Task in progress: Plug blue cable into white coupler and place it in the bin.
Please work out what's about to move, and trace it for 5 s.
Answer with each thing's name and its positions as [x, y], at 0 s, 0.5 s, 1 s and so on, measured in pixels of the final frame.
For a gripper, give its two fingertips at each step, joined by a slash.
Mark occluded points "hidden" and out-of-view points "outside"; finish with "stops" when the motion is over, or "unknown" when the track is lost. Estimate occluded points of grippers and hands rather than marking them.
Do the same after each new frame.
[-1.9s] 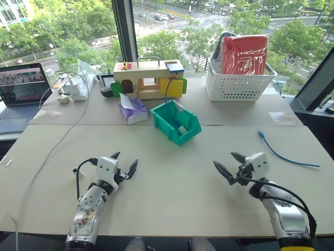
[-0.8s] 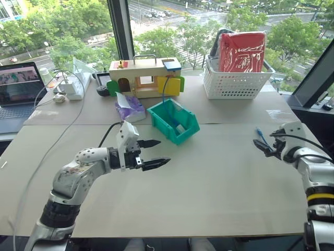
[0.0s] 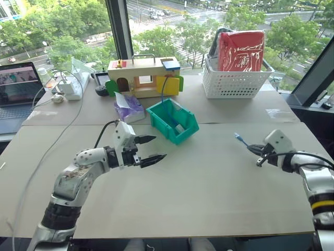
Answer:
blue ethernet cable: [264, 154] [211, 170] [200, 179] [199, 183] [198, 184] [200, 183] [225, 135] [243, 105] [249, 96] [247, 98] [245, 99]
left gripper: [157, 136]/[167, 154] [164, 147]/[171, 166] [167, 164]/[170, 186] [172, 169]/[171, 192] [171, 173]/[169, 195] [173, 184]/[173, 188] [196, 144]/[197, 150] [211, 124]/[212, 129] [219, 117]/[221, 122] stops
right gripper: [248, 145]/[247, 147] [197, 173]/[196, 175] [187, 184]/[186, 187] [185, 184]/[185, 194] [192, 159]/[189, 174] [210, 128]/[201, 140] [262, 93]/[264, 98] [244, 110]/[247, 115] [229, 113]/[232, 120] [222, 110]/[226, 118] [218, 112]/[222, 120]

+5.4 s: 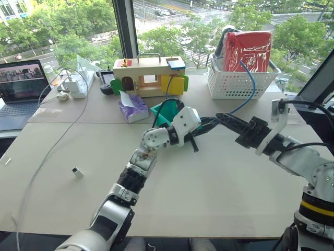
blue ethernet cable: [243, 100] [242, 99] [241, 98] [247, 85] [225, 76] [219, 74] [224, 72] [244, 78] [250, 84] stops
white coupler: [78, 173] [78, 173] [78, 173] hidden [74, 174] [73, 174] [92, 171] [158, 164] [178, 166] [181, 169] [183, 169]
left gripper: [218, 117]/[219, 122] [216, 117]/[218, 122] [215, 117]/[217, 122] [172, 111]/[181, 129] [83, 137]/[99, 152] [71, 158]/[82, 167] [99, 167]/[103, 172] [164, 162]/[167, 168] [184, 165]/[185, 172] [180, 162]/[184, 175] [178, 159]/[183, 176]
right gripper: [216, 114]/[219, 121] [216, 114]/[219, 121] [218, 113]/[220, 118] [222, 102]/[223, 106] [204, 95]/[206, 100] [198, 93]/[201, 98] [202, 92]/[205, 97] [218, 100]/[220, 105] [221, 108]/[223, 113] [221, 111]/[223, 116] [221, 111]/[224, 116]

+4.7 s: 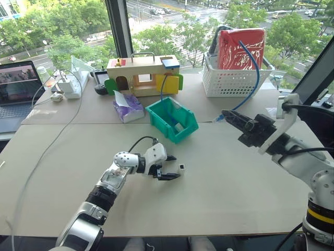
blue ethernet cable: [251, 86] [250, 86] [250, 86] [250, 86] [250, 88] [231, 131] [226, 140] [226, 145] [226, 147] [226, 148] [222, 145]
white coupler: [182, 169] [183, 169] [184, 170] [185, 169] [187, 164] [198, 168] [198, 170] stops
left gripper: [176, 158]/[181, 175] [180, 159]/[184, 176] [183, 160]/[187, 178] [185, 164]/[188, 174] [188, 161]/[190, 168] [198, 165]/[199, 172] [198, 168]/[200, 175] stops
right gripper: [222, 110]/[224, 116] [221, 111]/[223, 116] [221, 111]/[223, 116] [222, 111]/[224, 116] [222, 113]/[224, 118] [209, 144]/[210, 149] [205, 155]/[207, 159] [205, 158]/[206, 163] stops

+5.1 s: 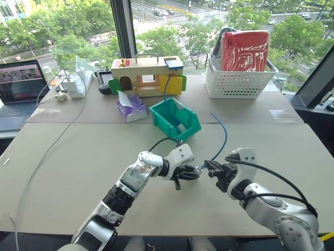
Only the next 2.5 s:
blue ethernet cable: [221, 144] [218, 142] [212, 142] [212, 143] [212, 111] [190, 84]
white coupler: [198, 171] [198, 170] [199, 171] [198, 173] [199, 147] [186, 121]
left gripper: [198, 168]/[200, 176] [198, 168]/[200, 176] [198, 169]/[201, 177] [198, 170]/[201, 178] [181, 164]/[186, 180] [156, 162]/[163, 176]
right gripper: [204, 161]/[206, 165] [203, 159]/[205, 164] [200, 161]/[203, 166] [199, 163]/[202, 168] [201, 135]/[203, 140] [187, 110]/[189, 114]

